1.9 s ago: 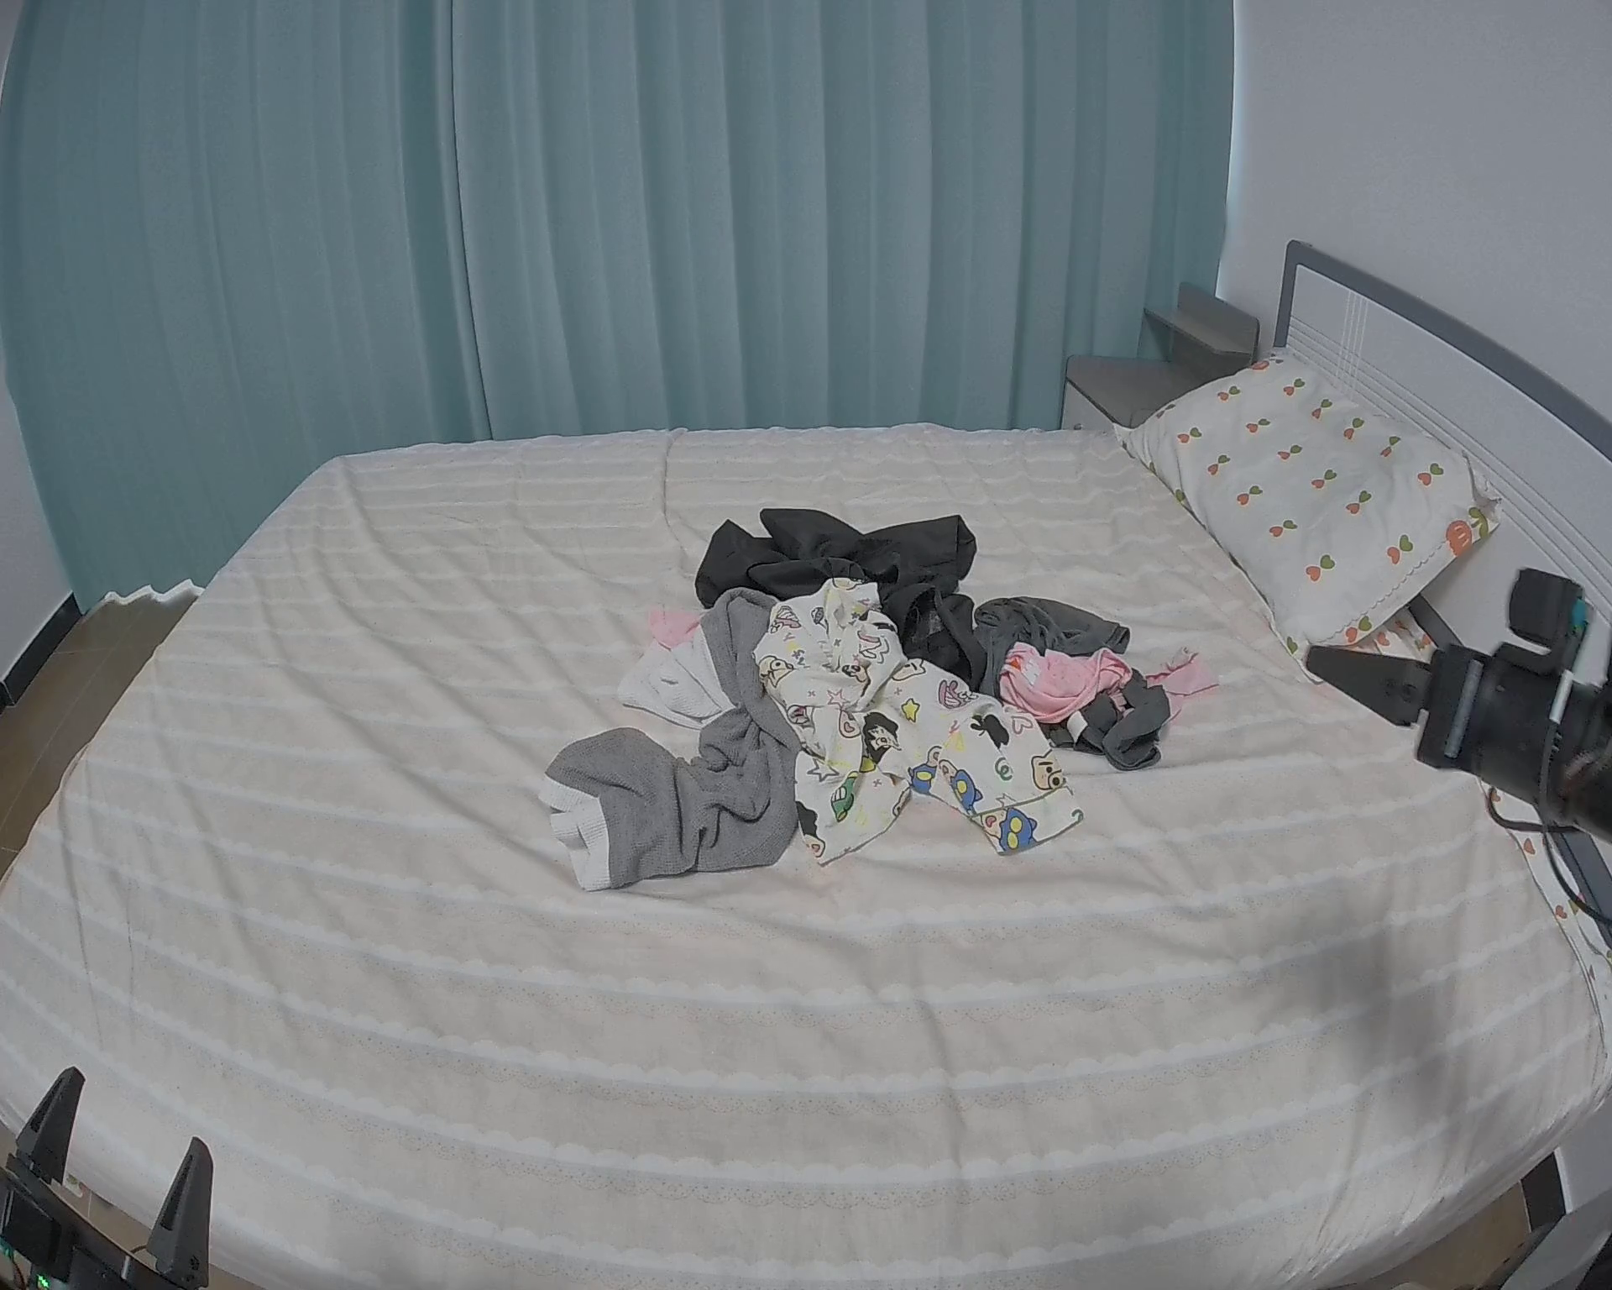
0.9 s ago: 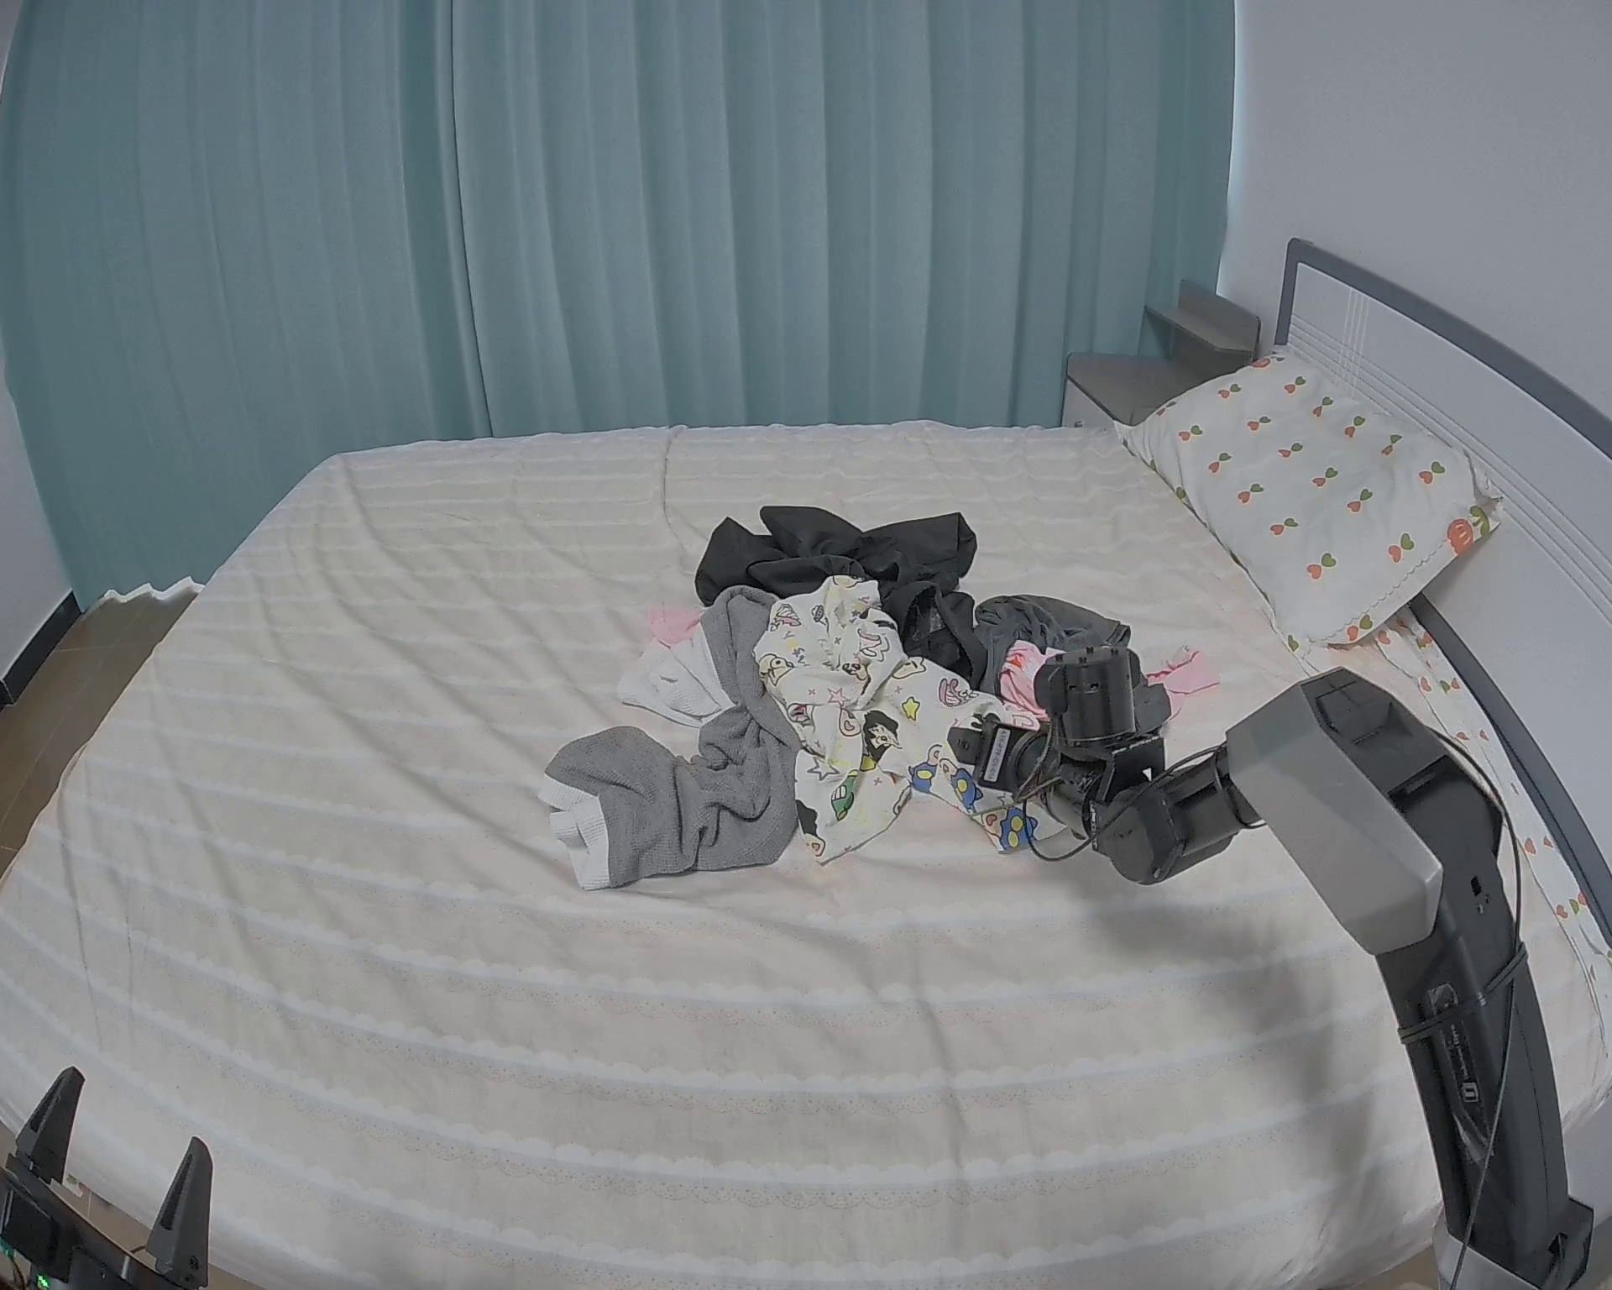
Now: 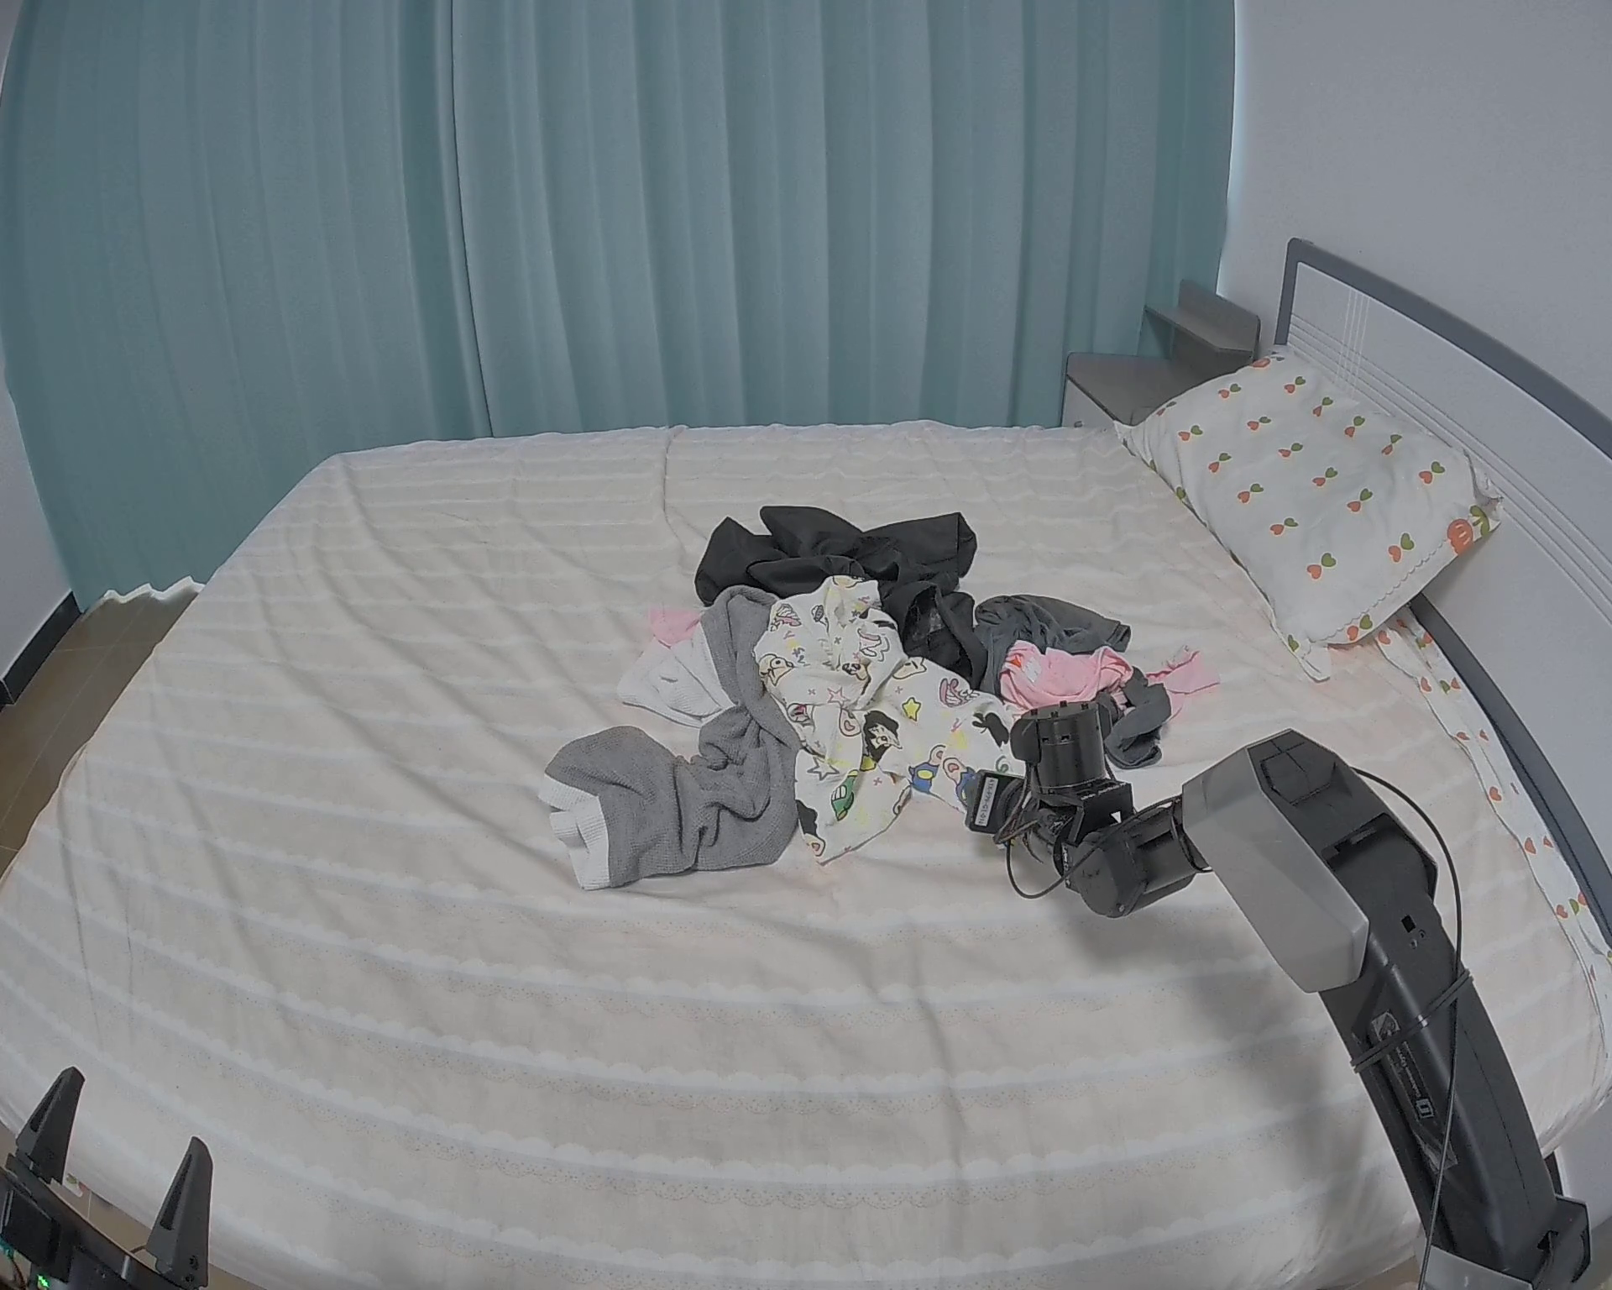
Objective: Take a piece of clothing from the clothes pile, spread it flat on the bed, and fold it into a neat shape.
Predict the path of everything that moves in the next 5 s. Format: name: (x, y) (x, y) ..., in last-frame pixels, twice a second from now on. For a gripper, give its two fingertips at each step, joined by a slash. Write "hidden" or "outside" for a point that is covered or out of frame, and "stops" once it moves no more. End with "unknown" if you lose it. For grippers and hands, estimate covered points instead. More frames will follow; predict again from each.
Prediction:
white cartoon-print shirt: (894, 721) (895, 725) (896, 729) (911, 731) (934, 731) (958, 731) (937, 731) (929, 761) (933, 784) (938, 806) (949, 825)
robot's left gripper: (82, 1075)/(198, 1142) (81, 1075)/(198, 1142) (82, 1075)/(198, 1142) (82, 1075)/(199, 1142) (40, 1001)/(136, 1086) (289, 960)/(381, 1078) (577, 976)/(683, 1059) (711, 1018)/(820, 1067) (755, 1022)/(857, 1055) (805, 1040)/(810, 1041) (784, 1056)/(790, 1057)
robot's right gripper: (988, 785)/(1026, 792) (1016, 811)/(1021, 812) (1037, 838)/(1042, 839) (1048, 801)/(1053, 801) (1058, 627)/(1063, 627) (1014, 468)/(1019, 470) (967, 395)/(973, 398) (969, 450)/(974, 454) (973, 473)/(977, 478) (1004, 520)/(1008, 524) (1047, 513)/(1051, 518)

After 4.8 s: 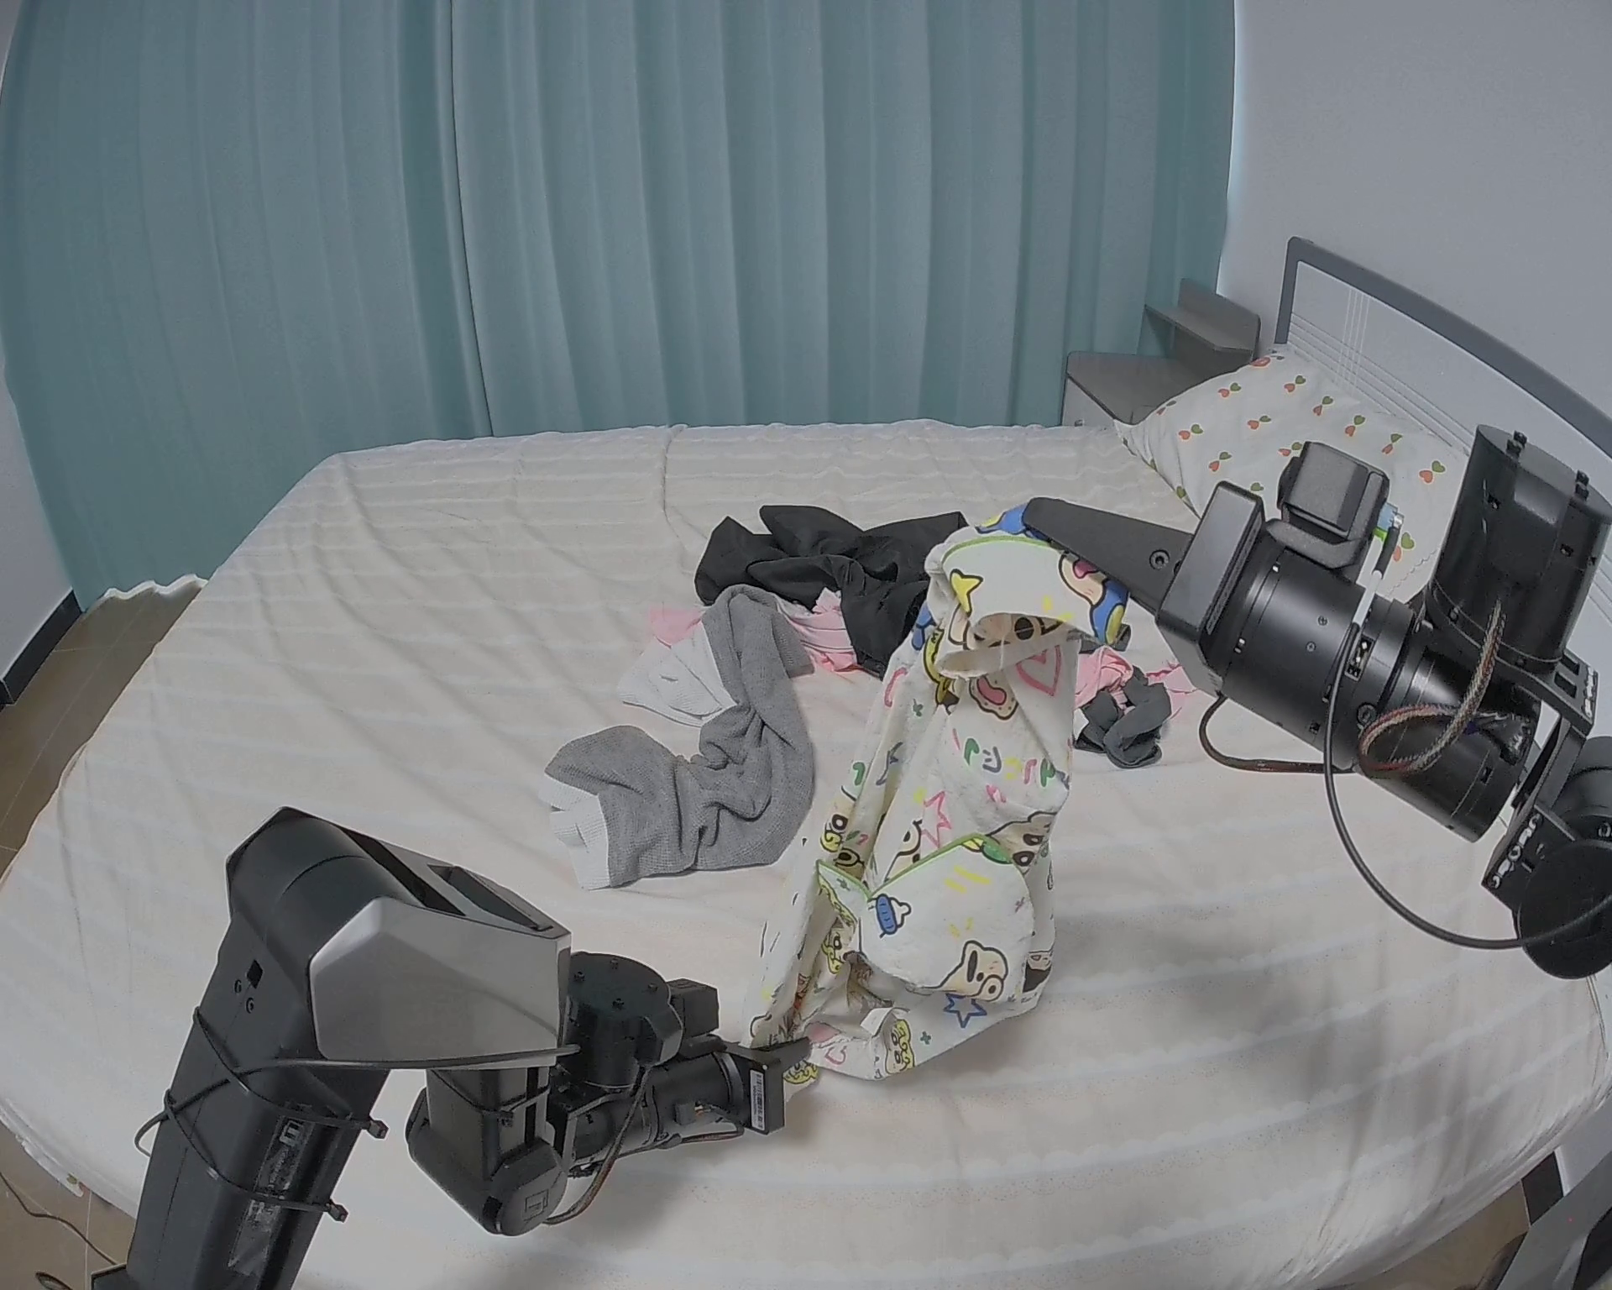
white cartoon-print shirt: (944, 816) (955, 839) (954, 857) (963, 884) (976, 897) (979, 891) (976, 897) (963, 889) (936, 812) (922, 670) (841, 690)
robot's left gripper: (793, 1044)/(798, 1045) (744, 1046)/(831, 1070) (737, 1047)/(837, 1079) (727, 1045)/(825, 1078) (722, 1043)/(820, 1083) (707, 1033)/(804, 1076) (757, 1060)/(761, 1062) (694, 971)/(699, 972) (562, 676)/(567, 674) (535, 463)/(541, 461) (464, 494)/(469, 492)
robot's right gripper: (1041, 506)/(1045, 510) (1033, 552)/(1037, 556) (1036, 545)/(1040, 549) (1059, 623)/(1063, 625) (1105, 613)/(1109, 616) (1101, 614)/(1105, 617) (1100, 625)/(1104, 628) (1117, 635)/(1121, 637) (1166, 573)/(1171, 575) (1244, 336)/(1249, 339) (1266, 401)/(1270, 404)

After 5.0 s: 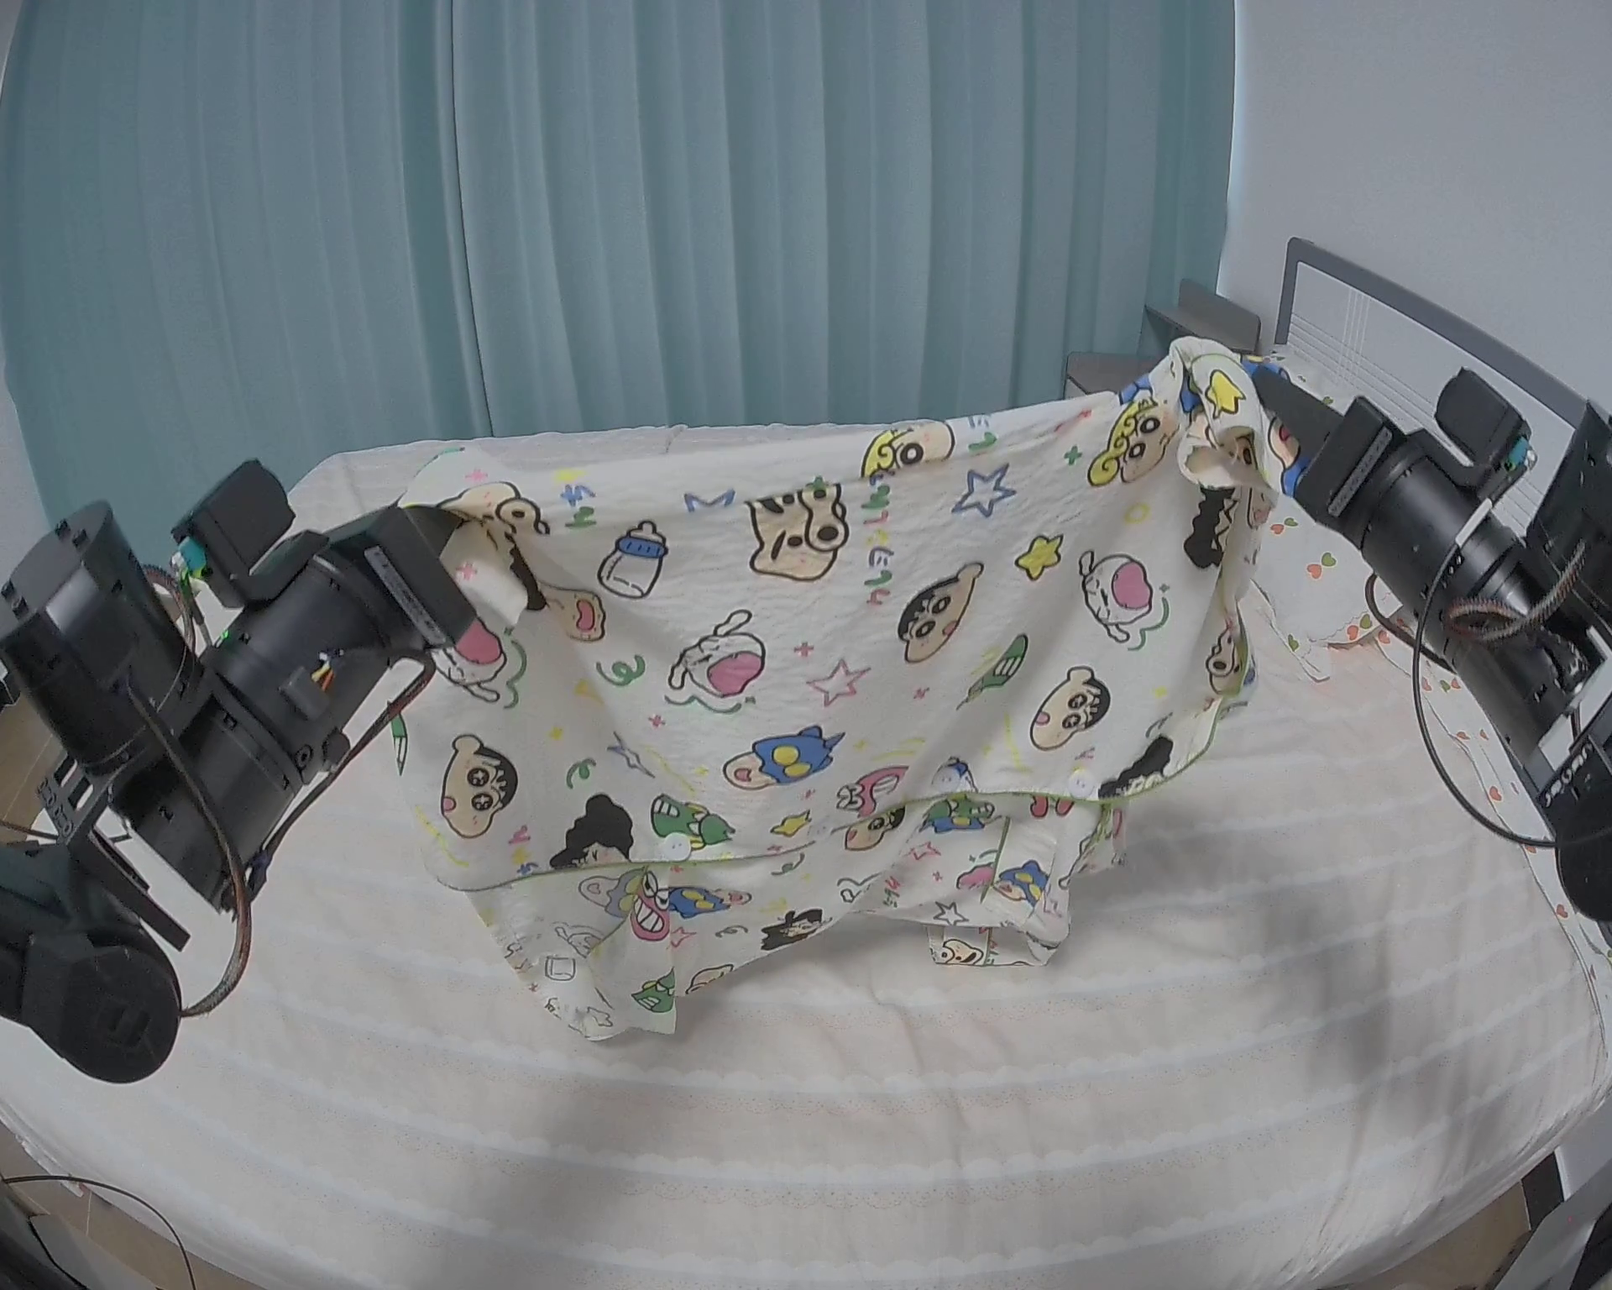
white cartoon-print shirt: (841, 690) (880, 710) (919, 729) (932, 736) (939, 739) (946, 743) (954, 745) (964, 747) (951, 764) (923, 790) (909, 818)
robot's left gripper: (464, 494)/(469, 492) (461, 549)/(467, 547) (457, 550)/(463, 548) (481, 554)/(487, 553) (500, 553)/(506, 551) (507, 569)/(513, 567) (498, 588)/(504, 587) (447, 594)/(452, 593) (376, 571)/(382, 569) (424, 671)/(430, 670) (433, 635)/(438, 633)
robot's right gripper: (1266, 401)/(1270, 404) (1309, 412)/(1313, 416) (1351, 366)/(1354, 370) (1377, 368)/(1379, 372) (1397, 368)/(1399, 373) (1397, 370)/(1400, 375) (1403, 398)/(1405, 402) (1461, 366)/(1461, 370) (1470, 371)/(1471, 375) (1390, 475)/(1392, 478) (1355, 487)/(1357, 489)

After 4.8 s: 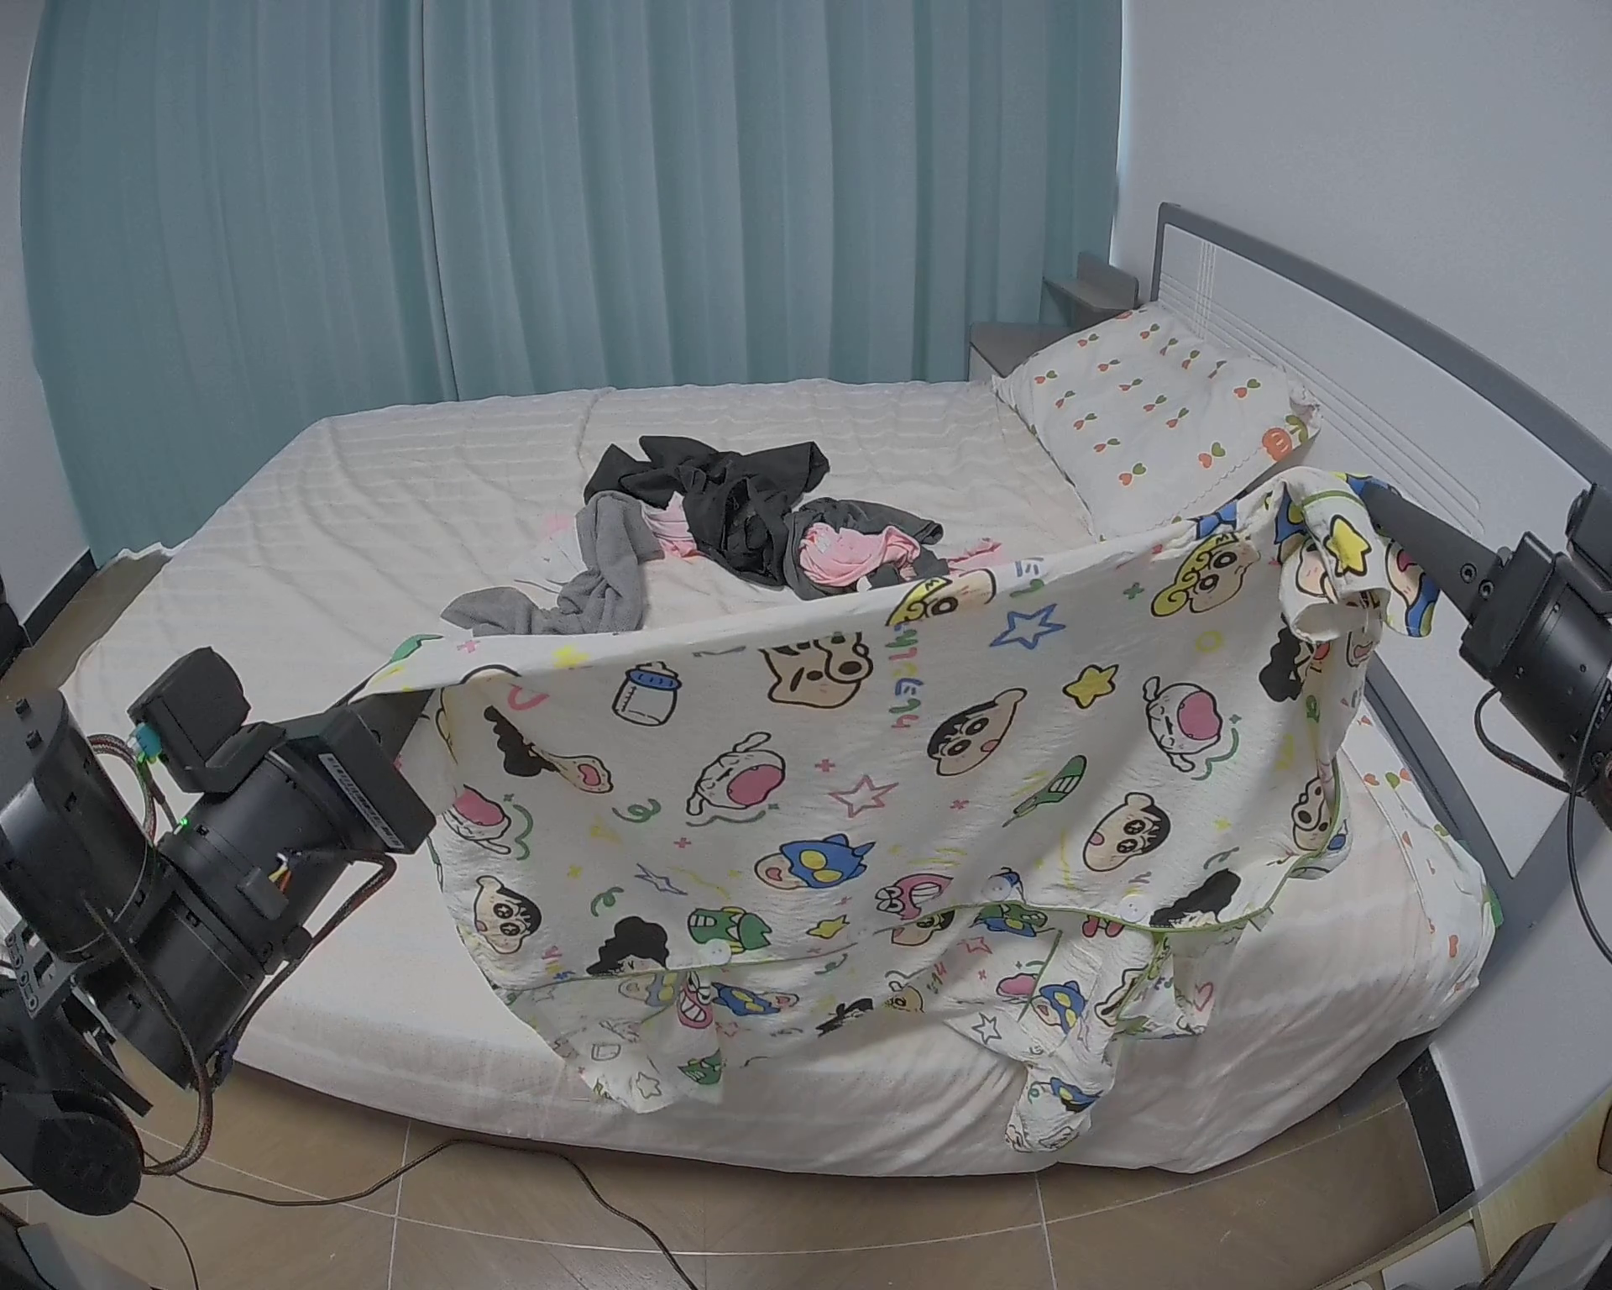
white cartoon-print shirt: (907, 806) (912, 836) (894, 882) (892, 917) (882, 952) (887, 995) stops
robot's left gripper: (426, 650)/(432, 648) (450, 615)/(456, 613) (526, 643)/(532, 641) (584, 682)/(589, 681) (577, 706)/(658, 688) (522, 720)/(616, 690) (539, 804)/(638, 771) (611, 1013)/(727, 981) (629, 1103)/(745, 1066) (642, 1146)/(764, 1121) (656, 1151)/(778, 1130)
robot's right gripper: (1368, 492)/(1370, 495) (1325, 477)/(1328, 480) (1274, 514)/(1278, 517) (1206, 583)/(1210, 585) (1102, 641)/(1175, 668) (1129, 647)/(1200, 688) (1180, 700)/(1247, 753) (1220, 799)/(1285, 860) (1221, 857)/(1277, 928) stops

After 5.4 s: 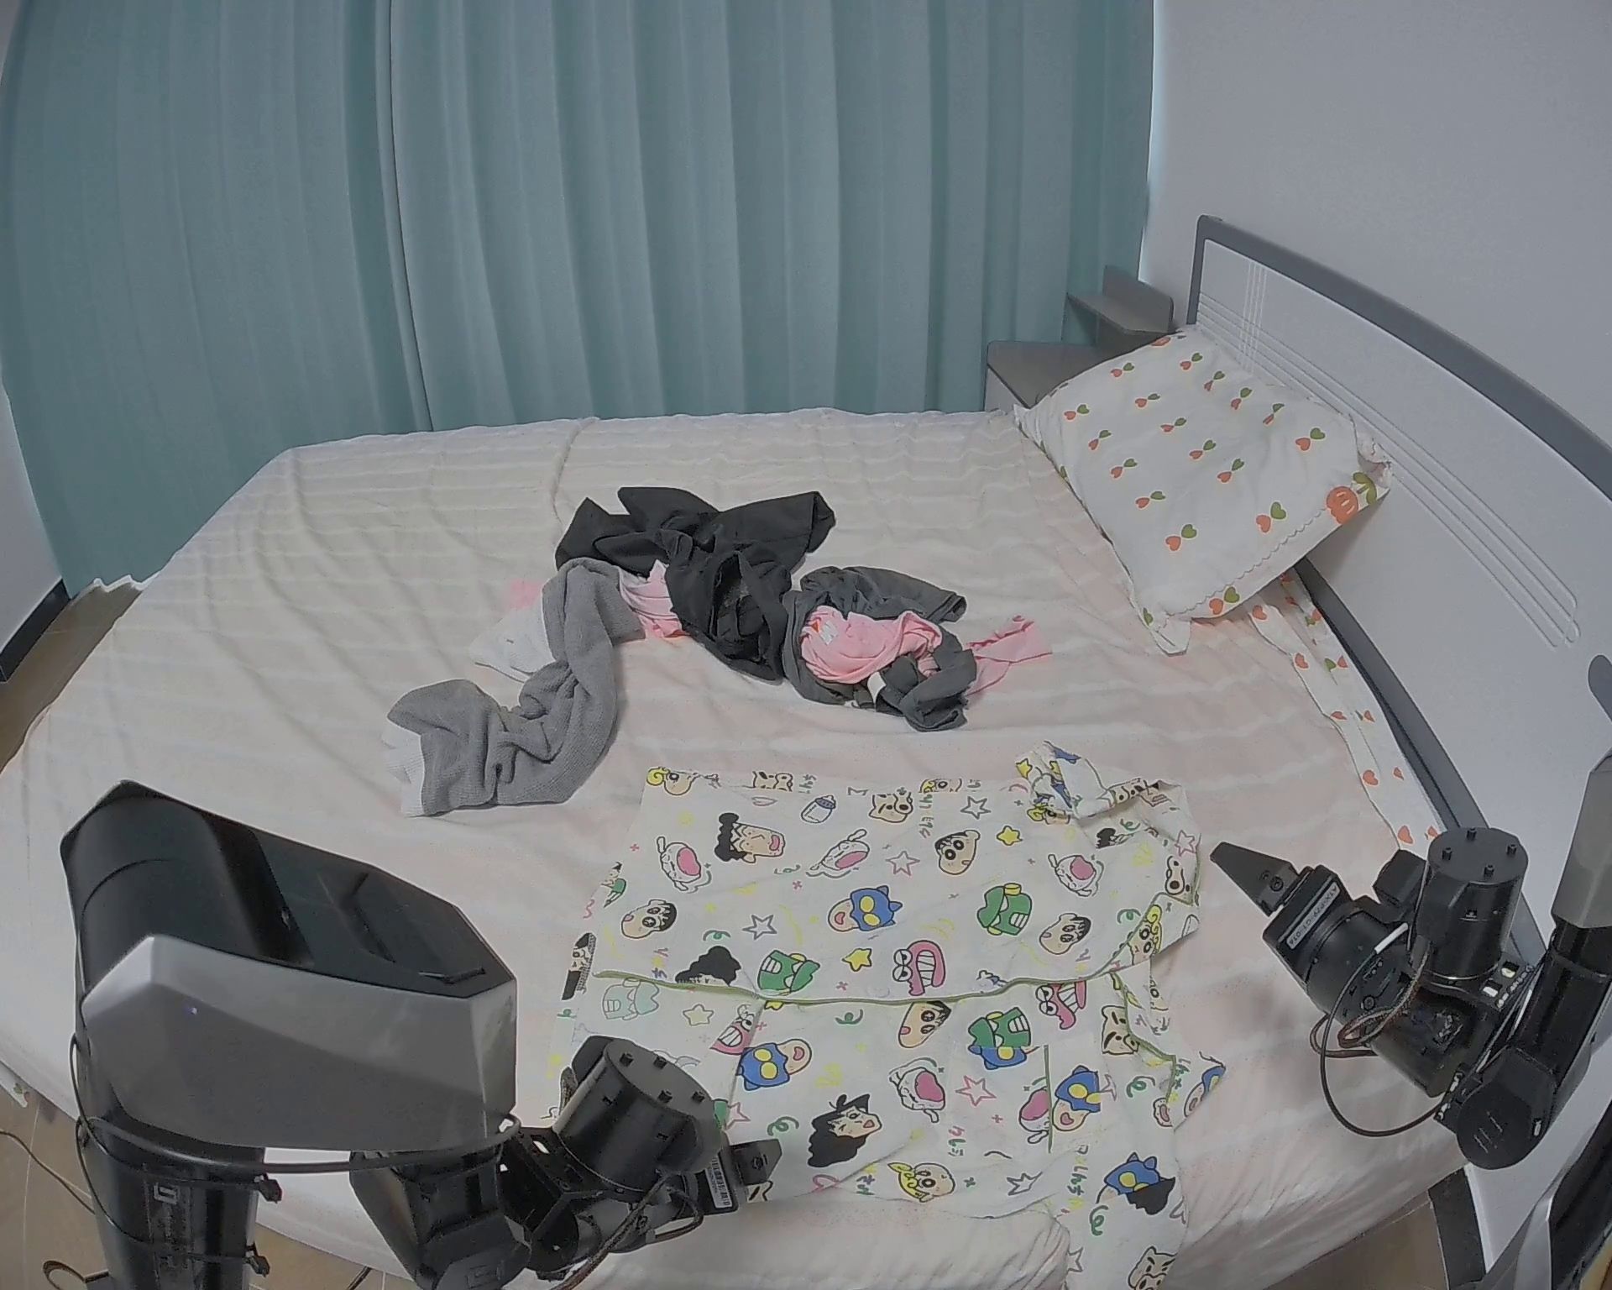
robot's left gripper: (643, 1164)/(766, 1144) (684, 1121)/(708, 1116) (624, 1052)/(629, 1051) (567, 998)/(572, 996) (513, 998)/(593, 969) (464, 994)/(559, 955) (480, 1027)/(551, 959) (494, 1045)/(548, 962) stops
robot's right gripper: (1221, 852)/(1278, 924) (1221, 851)/(1277, 923) (1221, 852)/(1278, 924) (1222, 853)/(1278, 925) (1222, 854)/(1279, 925) (1226, 855)/(1283, 926) (1233, 882)/(1313, 913) (1172, 949)/(1250, 970) (1172, 934)/(1261, 930) (1086, 929)/(1180, 911) (1058, 960)/(1155, 952)

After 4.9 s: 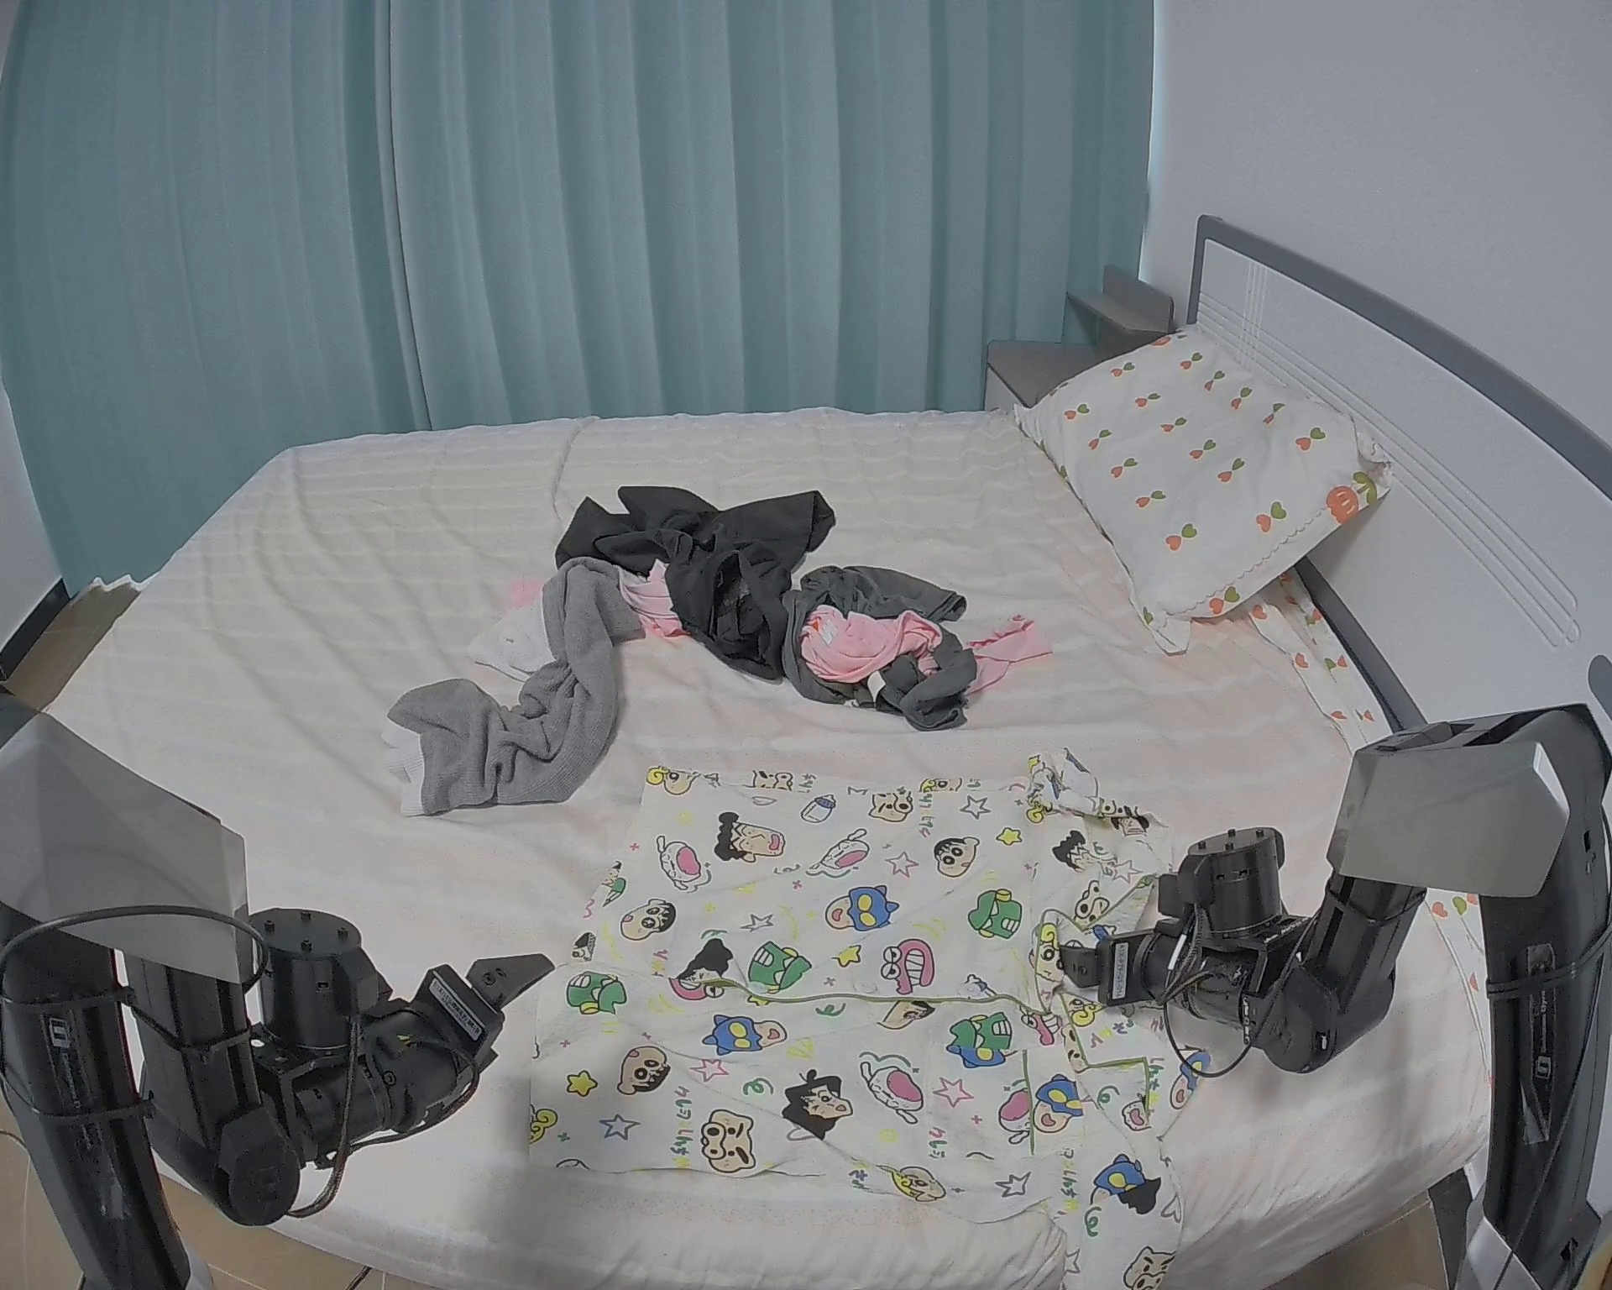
white cartoon-print shirt: (874, 990) (871, 990) (871, 990) (871, 990) (871, 990) (873, 990) (886, 989) (917, 984) (936, 967) (935, 942) (933, 917)
robot's left gripper: (491, 1051)/(546, 968) (492, 1056)/(548, 973) (494, 1060)/(552, 979) (494, 1061)/(552, 979) (494, 1062)/(552, 981) (494, 1063)/(552, 981) (494, 1062)/(552, 981) (494, 1062)/(552, 981) (494, 1065)/(553, 983) (515, 1087)/(579, 1010) (521, 1092)/(587, 1016)
robot's right gripper: (1063, 951)/(1160, 939) (1049, 976)/(1149, 972) (1109, 1001)/(1208, 1006) (1119, 1001)/(1219, 990) (1060, 1018)/(1159, 998) (1113, 1009)/(1118, 1009) (1194, 955)/(1198, 956) (1270, 898)/(1274, 898) (1277, 901)/(1299, 908) (1238, 940)/(1315, 962) (1200, 1030)/(1281, 1031)

